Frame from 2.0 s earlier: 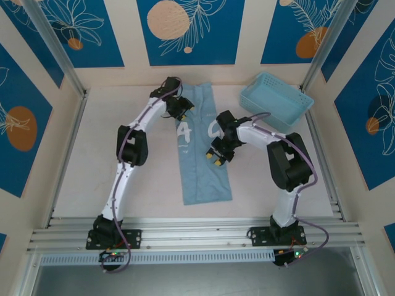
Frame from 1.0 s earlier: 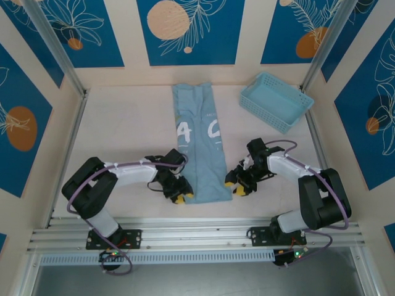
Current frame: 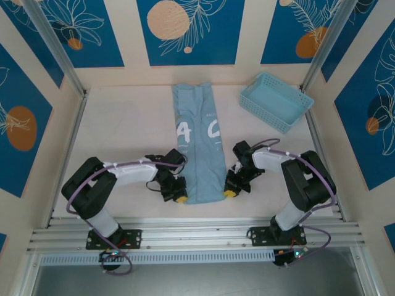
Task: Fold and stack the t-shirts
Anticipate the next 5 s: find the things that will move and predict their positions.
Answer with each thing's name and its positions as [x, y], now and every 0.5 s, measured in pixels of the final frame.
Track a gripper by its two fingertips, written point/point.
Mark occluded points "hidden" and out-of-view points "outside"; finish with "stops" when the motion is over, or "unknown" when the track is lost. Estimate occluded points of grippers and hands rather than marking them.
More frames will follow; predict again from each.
light blue t-shirt: [201, 144] [199, 151] [198, 139] [198, 131] [197, 129] [197, 129] [197, 129] [194, 134] [194, 136] [196, 144] [198, 153]
robot's left gripper: [185, 200]/[185, 200] [183, 207]/[183, 207] [180, 176]/[180, 176] [183, 131]/[183, 131] [171, 139]/[179, 132] [178, 160]/[185, 155] [182, 161]/[182, 161] [175, 169]/[175, 169] [169, 173]/[176, 167] [173, 174]/[174, 174] [177, 177]/[177, 177]
robot's right gripper: [226, 195]/[226, 195] [224, 204]/[224, 204] [222, 171]/[222, 171] [216, 128]/[216, 128] [217, 127]/[227, 134] [222, 153]/[231, 159] [216, 155]/[225, 161] [214, 160]/[223, 166] [211, 166]/[220, 172] [212, 167]/[214, 169] [216, 173]/[216, 173]

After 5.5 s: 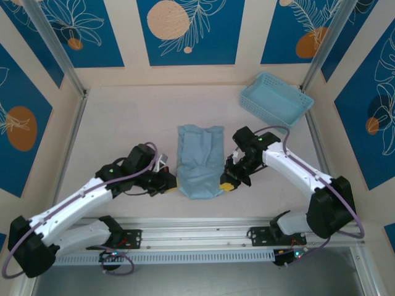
light blue t-shirt: [201, 161] [201, 153] [201, 146] [201, 140] [199, 138] [198, 138] [198, 137] [174, 127] [142, 112] [124, 105] [125, 104]
robot's left gripper: [178, 187]/[178, 187] [180, 166]/[180, 166] [178, 136]/[178, 136] [173, 130]/[173, 130] [168, 129]/[175, 123] [206, 156]/[213, 146] [206, 157]/[209, 146] [189, 144]/[189, 139] [133, 132]/[134, 126] [124, 123]/[126, 115] [130, 114]/[132, 109]
robot's right gripper: [221, 189]/[221, 189] [225, 171]/[225, 171] [220, 134]/[221, 134] [210, 118]/[212, 121] [213, 110]/[219, 117] [227, 124]/[231, 129] [231, 133]/[235, 138] [232, 133]/[235, 138] [233, 136]/[237, 141] [231, 121]/[234, 125] [228, 121]/[231, 125]

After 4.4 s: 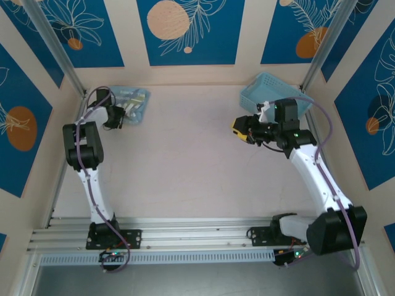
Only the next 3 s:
robot's left gripper: [122, 124]/[124, 117] [128, 122]/[131, 113] [137, 114]/[138, 111] [130, 113]/[140, 96] [97, 132]/[116, 115] [103, 159]/[126, 155] [109, 146]/[131, 144]
robot's right gripper: [231, 126]/[234, 131] [228, 121]/[231, 125] [227, 122]/[230, 126] [228, 114]/[239, 126] [257, 101]/[274, 116] [257, 151]/[278, 156] [251, 142]/[271, 143]

